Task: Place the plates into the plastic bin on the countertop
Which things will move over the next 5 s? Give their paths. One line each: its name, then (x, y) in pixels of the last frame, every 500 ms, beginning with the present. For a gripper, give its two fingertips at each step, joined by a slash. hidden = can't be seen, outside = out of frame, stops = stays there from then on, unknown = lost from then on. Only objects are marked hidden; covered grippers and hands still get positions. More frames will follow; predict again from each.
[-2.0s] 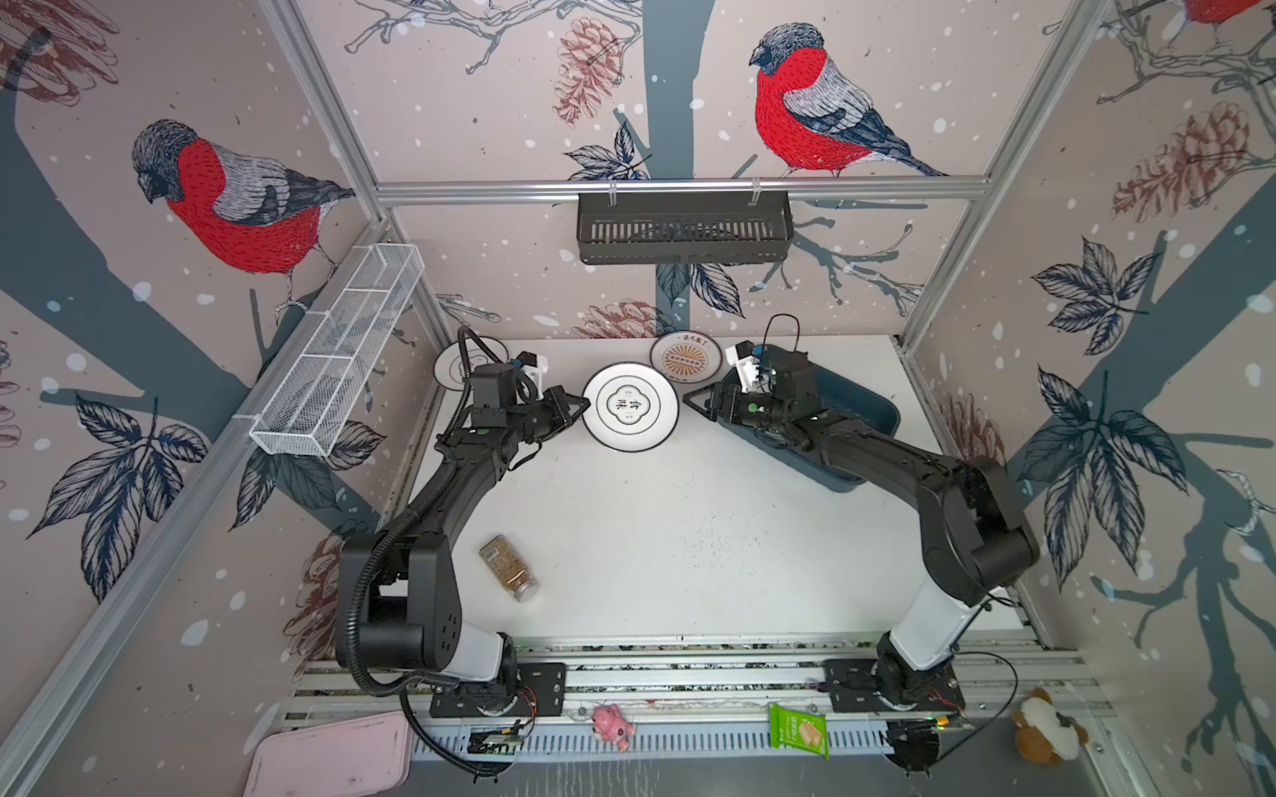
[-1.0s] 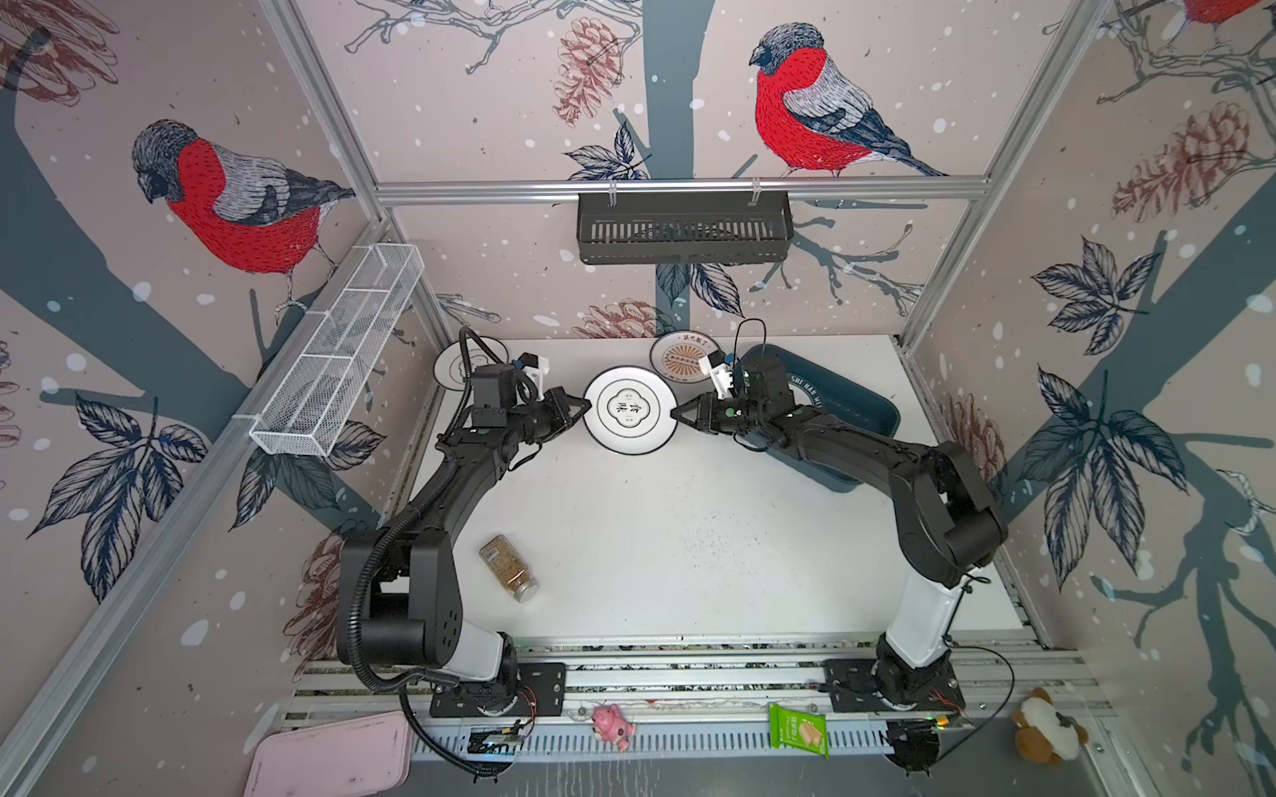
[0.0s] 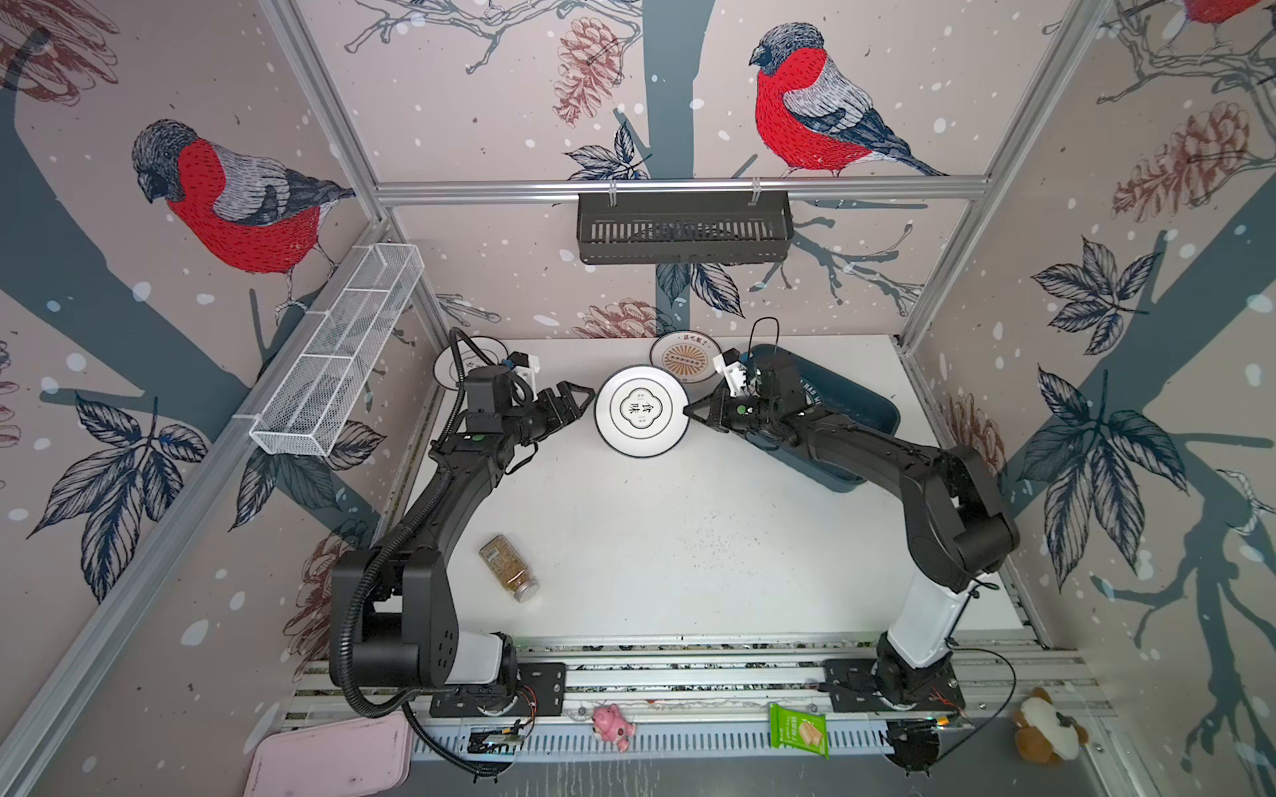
white plate with black rim: (642, 410) (675, 386) (713, 373) (744, 371) (768, 378) (779, 386) (781, 394) stops
left gripper: (594, 391)/(590, 400) (598, 387)/(592, 402) (621, 394)/(614, 408) (657, 409)/(646, 425) (693, 435)/(680, 451) (715, 458)/(703, 473) (724, 473)/(712, 485) stops
right gripper: (684, 408)/(684, 412) (717, 392)/(717, 396) (752, 380)/(752, 386) (782, 381)/(782, 387) (804, 391)/(804, 397) (812, 399)/(812, 405) stops

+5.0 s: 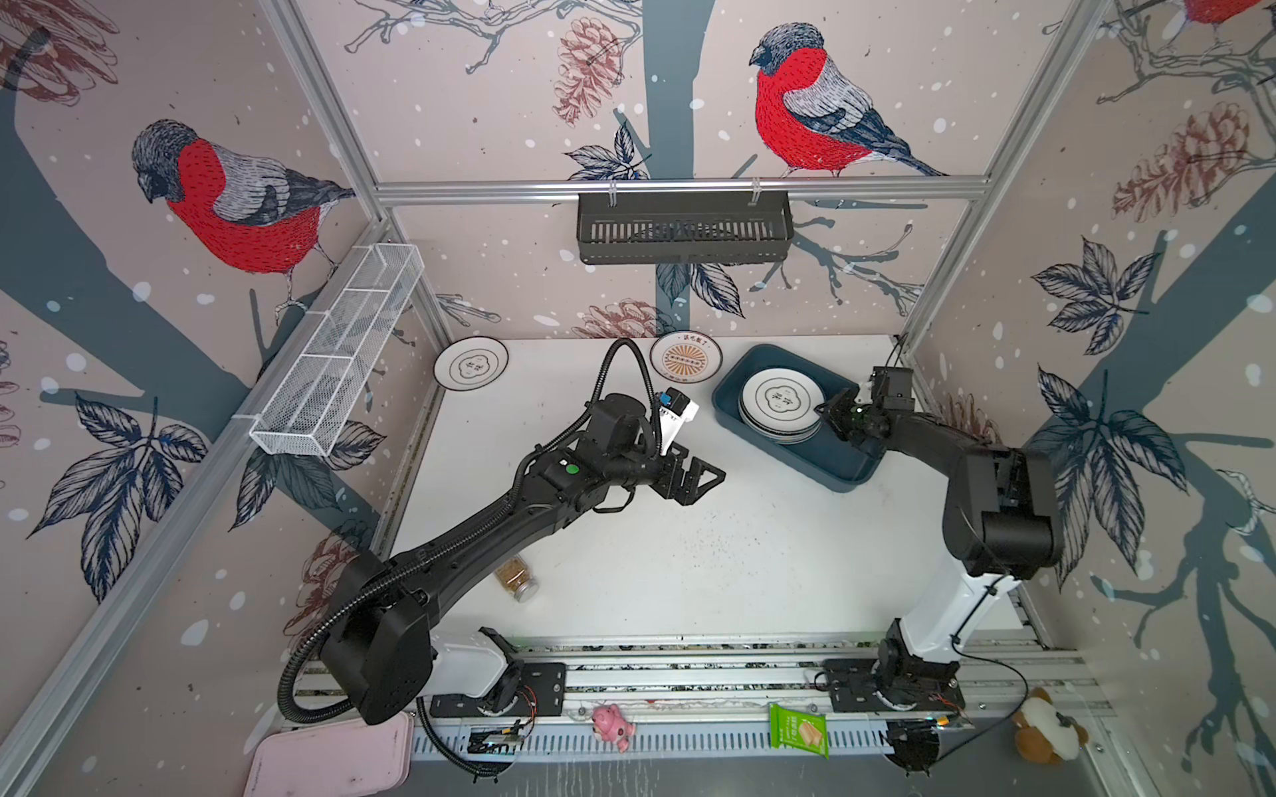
left gripper: (726, 472)/(714, 484) (724, 471)/(714, 484) (698, 446)/(690, 462) (675, 396)/(673, 413) (653, 354)/(660, 370) (645, 346)/(653, 360) (651, 348)/(658, 359) (663, 357)/(666, 365) (654, 366)/(656, 372) (637, 364)/(639, 370) (627, 362)/(629, 368)
right gripper: (815, 406)/(815, 412) (810, 398)/(815, 409) (807, 386)/(813, 403) (805, 378)/(811, 399) (804, 377)/(810, 399) (797, 377)/(804, 400) (791, 376)/(799, 400) (788, 375)/(795, 397) (787, 378)/(795, 400) (784, 383)/(793, 408) (774, 386)/(783, 411)

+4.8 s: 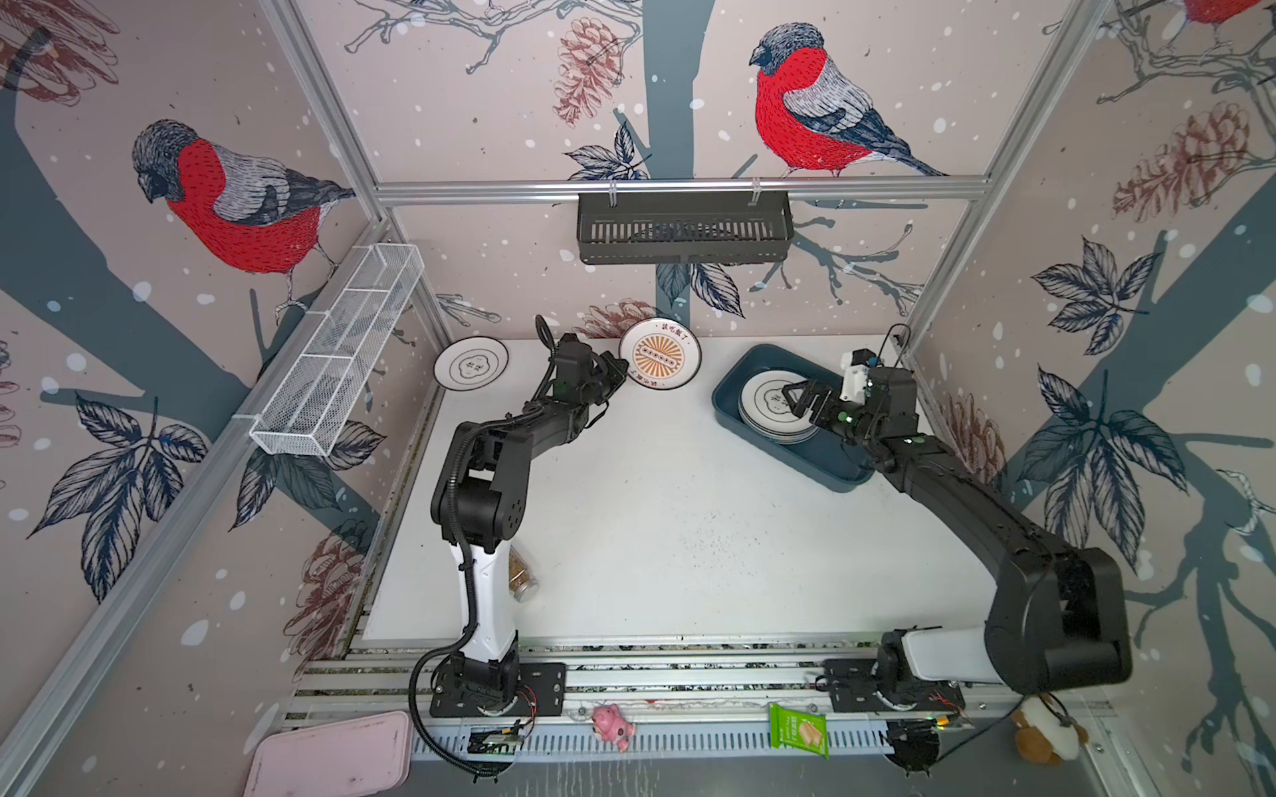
orange sunburst plate: (660, 353) (665, 357) (672, 364) (682, 379) (677, 387) (687, 387) (724, 379) (759, 381) (778, 388) stops
left gripper: (626, 363)/(628, 369) (628, 360)/(629, 366) (632, 361)/(632, 367) (640, 373)/(640, 379) (638, 378)/(637, 387) (638, 369)/(632, 384) (679, 386)/(670, 404) (729, 430)/(717, 447) (758, 459)/(744, 475) stops
right gripper: (782, 387)/(792, 412) (762, 384)/(769, 409) (740, 383)/(746, 405) (718, 388)/(723, 398) (715, 390)/(717, 397) (726, 389)/(727, 395) (761, 385)/(762, 391) (791, 391)/(793, 397) (807, 399)/(809, 405) stops

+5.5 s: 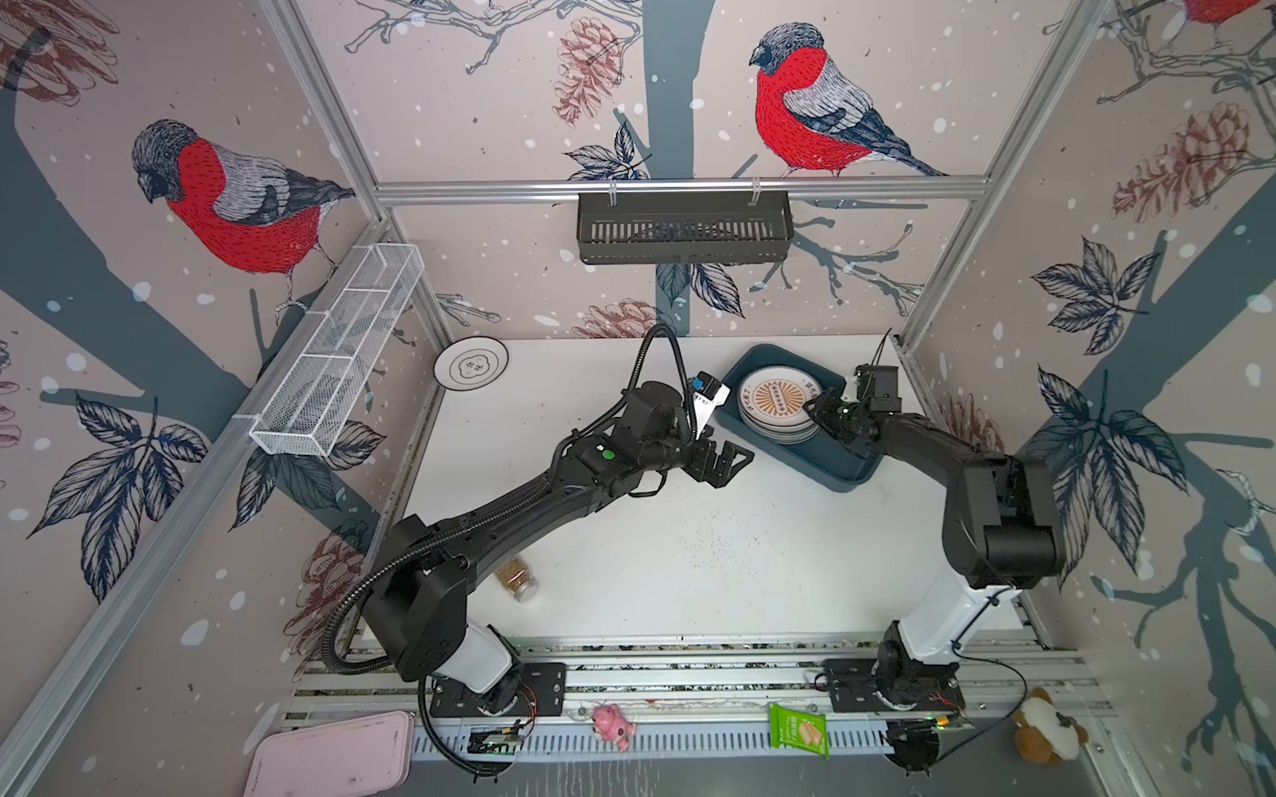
left gripper: (754, 452)/(742, 470) (736, 440)/(725, 459) (667, 397)/(664, 418) (571, 367)/(580, 385) (516, 374)/(531, 387) (490, 374)/(504, 384) (476, 368)/(488, 374) (471, 371)/(480, 374) (467, 376)/(475, 378) (471, 382)/(478, 384) (478, 388)/(484, 391)
right gripper: (803, 402)/(807, 410) (799, 397)/(805, 410) (787, 384)/(796, 406) (763, 379)/(776, 406) (745, 379)/(760, 406) (730, 367)/(745, 394) (719, 356)/(733, 382) (719, 355)/(733, 381) (721, 355)/(735, 381) (726, 358)/(740, 384) (735, 365)/(749, 391)

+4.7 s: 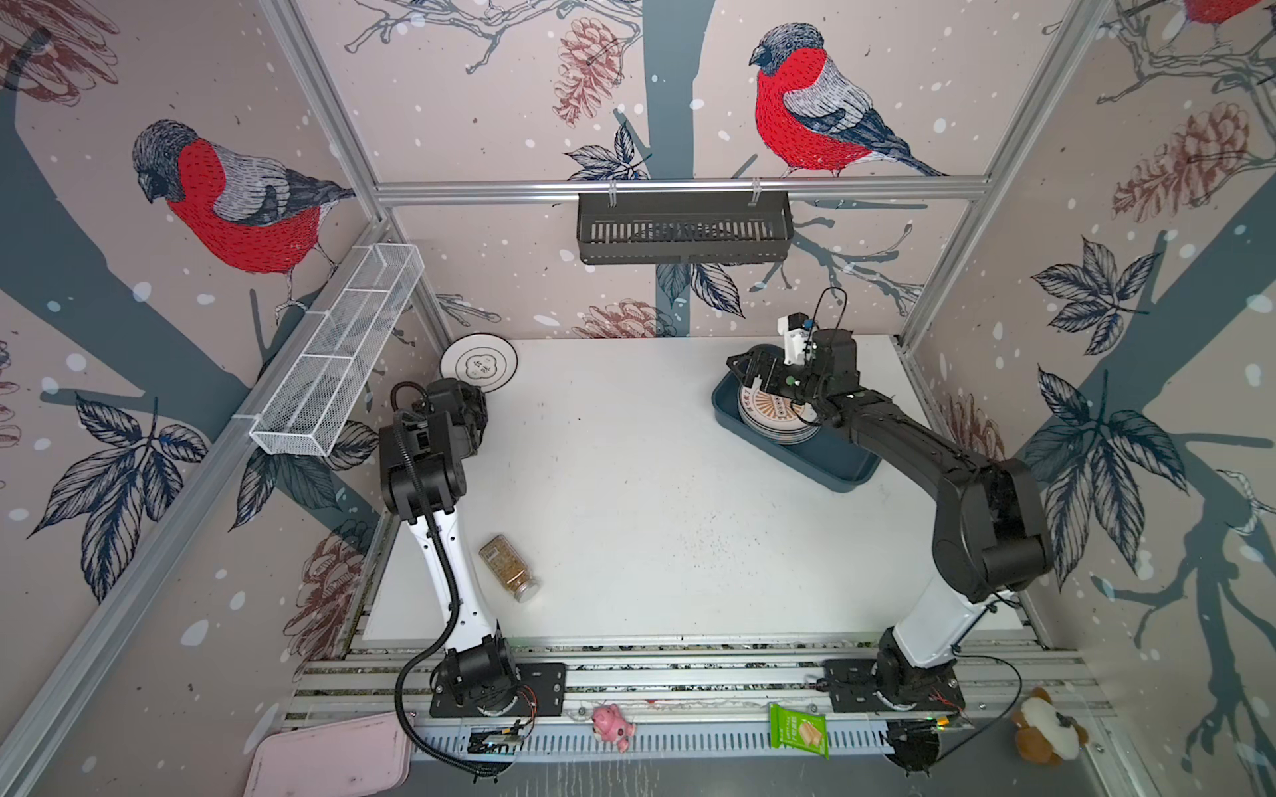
white plate with black rim: (478, 363) (498, 373) (534, 361) (566, 359) (597, 355) (619, 362) (641, 369) (665, 371) (681, 378) stops
left gripper: (473, 385)/(478, 387) (482, 391)/(488, 395) (516, 381)/(522, 387) (545, 379)/(549, 385) (570, 374)/(573, 380) (588, 378)/(591, 384) (607, 382)/(609, 388) (628, 383)/(628, 389) (644, 389)/(644, 395) (649, 392)/(649, 398) (654, 389)/(654, 397)
right gripper: (728, 359)/(742, 385) (740, 369)/(754, 395) (748, 379)/(762, 406) (758, 382)/(772, 410) (757, 383)/(770, 410) (751, 383)/(762, 409) (745, 383)/(754, 407) (734, 387)/(744, 408) (724, 389)/(731, 402) stops

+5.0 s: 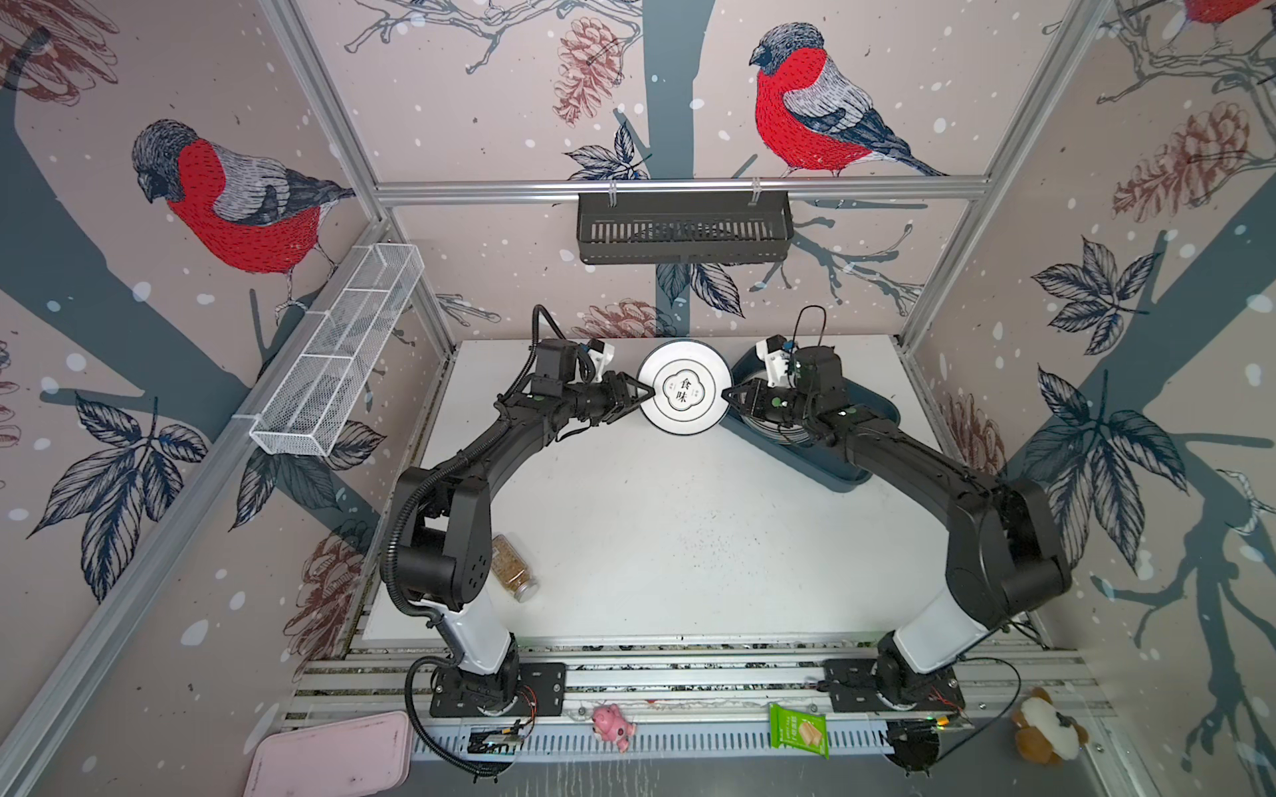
white plate with black rim: (684, 387) (690, 393) (696, 391) (720, 384) (758, 382) (776, 389) (780, 393) stops
left gripper: (654, 389)/(654, 397) (660, 377)/(660, 387) (680, 389)/(674, 404) (700, 412)/(690, 432) stops
right gripper: (722, 393)/(724, 397) (726, 395)/(728, 400) (732, 395)/(734, 400) (755, 395)/(755, 399) (789, 396)/(789, 402) (804, 403)/(806, 408) (808, 406)/(808, 412) stops

